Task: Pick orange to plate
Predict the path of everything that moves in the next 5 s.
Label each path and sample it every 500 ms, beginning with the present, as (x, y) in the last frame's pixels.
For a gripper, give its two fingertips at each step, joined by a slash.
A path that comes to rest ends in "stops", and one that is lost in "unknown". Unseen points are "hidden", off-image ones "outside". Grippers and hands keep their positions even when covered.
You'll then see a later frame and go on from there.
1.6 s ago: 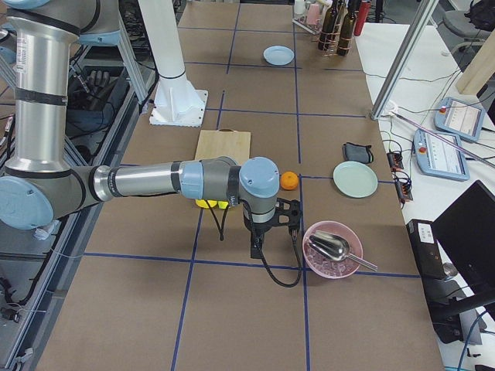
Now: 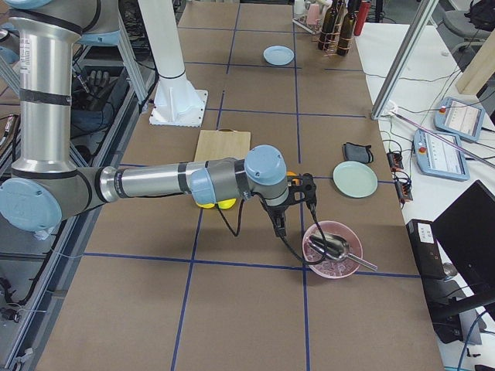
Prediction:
robot's left gripper: outside/(286, 0) (286, 17)/(284, 21) (285, 29)/(285, 34) (286, 40)/(287, 45) (287, 45)/(287, 50) (286, 46)/(286, 50) (283, 49)/(283, 53) (282, 50)/(282, 54) stops
robot's right gripper: (280, 201)/(283, 228) (281, 200)/(284, 228) (282, 194)/(287, 222) (283, 193)/(288, 220) stops

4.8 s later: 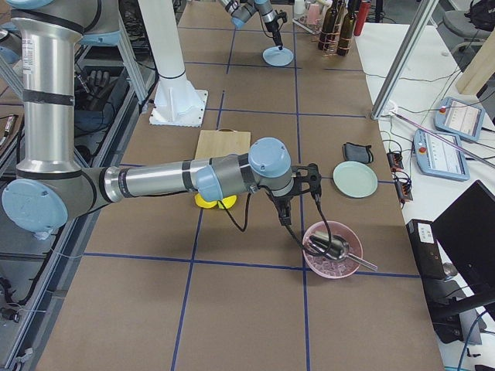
light blue plate: (278, 56) (276, 56) (275, 56) (277, 55) (295, 49) (300, 57) (288, 80) (279, 100) (279, 103) (278, 106) (278, 108)
robot's left gripper: (279, 49)/(279, 52) (279, 50)/(279, 53) (279, 52)/(279, 52) (275, 48)/(275, 48) (293, 38)/(293, 39) (300, 53)/(300, 53) (283, 82)/(283, 82) (275, 92)/(275, 93) (273, 90)/(276, 92) (277, 76)/(281, 79) (280, 71)/(283, 74)
robot's right gripper: (284, 190)/(287, 218) (284, 191)/(287, 219) (282, 193)/(285, 221) (282, 194)/(284, 221) (284, 191)/(285, 218) (288, 173)/(289, 199) (297, 156)/(297, 179) (297, 150)/(297, 171) (293, 153)/(294, 173) (290, 162)/(293, 180) (294, 163)/(297, 181)

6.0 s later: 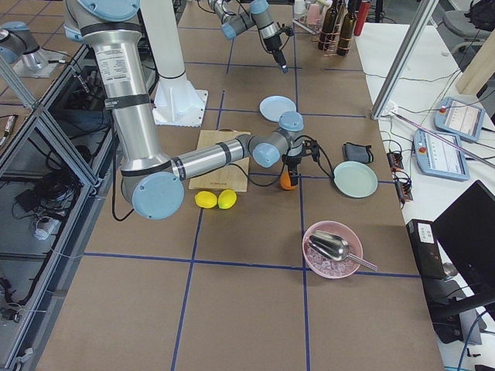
orange: (288, 180) (288, 180) (288, 180) (290, 178) (295, 162) (300, 124) (291, 101) (285, 92) (283, 97) (281, 103) (282, 106)
robot's left gripper: (281, 70)/(285, 73) (281, 70)/(285, 73) (281, 70)/(285, 73) (281, 70)/(284, 73) (284, 67)/(287, 71) (296, 54)/(297, 60) (305, 31)/(303, 38) (305, 21)/(302, 29) (301, 22)/(298, 29) (300, 22)/(298, 30) (296, 5)/(293, 13)
robot's right gripper: (290, 170)/(292, 186) (288, 170)/(291, 187) (288, 170)/(291, 186) (291, 170)/(294, 186) (300, 160)/(302, 172) (307, 115)/(307, 127) (295, 86)/(295, 97) (283, 87)/(283, 96) (282, 94)/(282, 103) (291, 89)/(292, 101) (316, 98)/(320, 112)

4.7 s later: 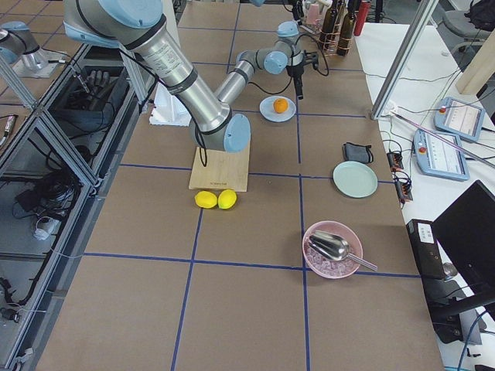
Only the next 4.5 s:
robot's left gripper: (300, 18)/(298, 26) outside/(287, 5) outside outside outside outside outside outside stops
robot's right gripper: (301, 87)/(302, 100) (319, 111)/(325, 125) (312, 160)/(321, 178) (301, 192)/(307, 214) (293, 212)/(295, 237) (289, 219)/(290, 245) (284, 234)/(282, 261) (277, 245)/(276, 274) stops

